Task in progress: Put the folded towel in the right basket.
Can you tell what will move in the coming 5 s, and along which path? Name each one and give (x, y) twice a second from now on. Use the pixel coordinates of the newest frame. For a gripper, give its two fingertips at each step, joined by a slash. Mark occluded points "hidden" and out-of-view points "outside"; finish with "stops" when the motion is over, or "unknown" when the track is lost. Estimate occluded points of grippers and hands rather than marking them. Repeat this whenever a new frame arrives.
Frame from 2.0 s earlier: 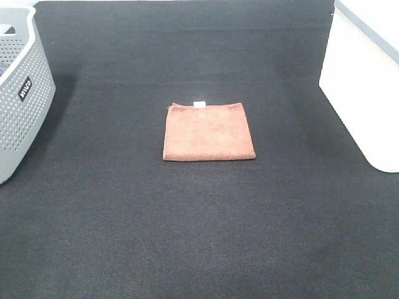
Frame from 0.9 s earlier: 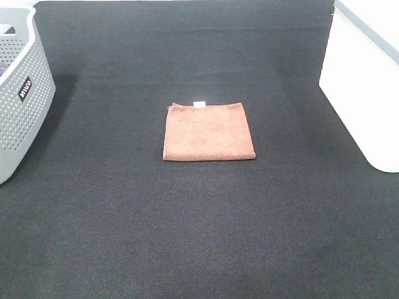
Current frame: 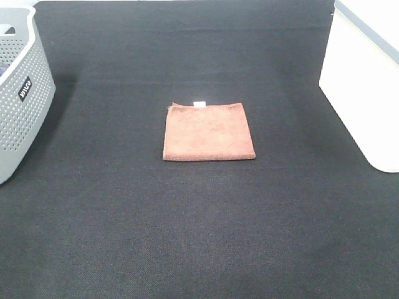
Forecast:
black robot gripper: outside outside outside outside outside outside (367, 19)/(398, 22) (277, 45)/(315, 47) (236, 91)/(272, 96) (230, 114)/(261, 122) (230, 126)/(257, 133)

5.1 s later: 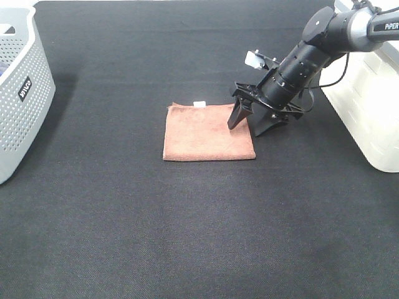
folded orange towel: (209, 133) (208, 132) (229, 111) (279, 79) (339, 48) (388, 22) hidden hidden hidden hidden hidden
black robot gripper: (231, 128)/(256, 135) (233, 131)/(244, 131) (242, 90)/(246, 89) outside outside outside outside outside outside outside outside

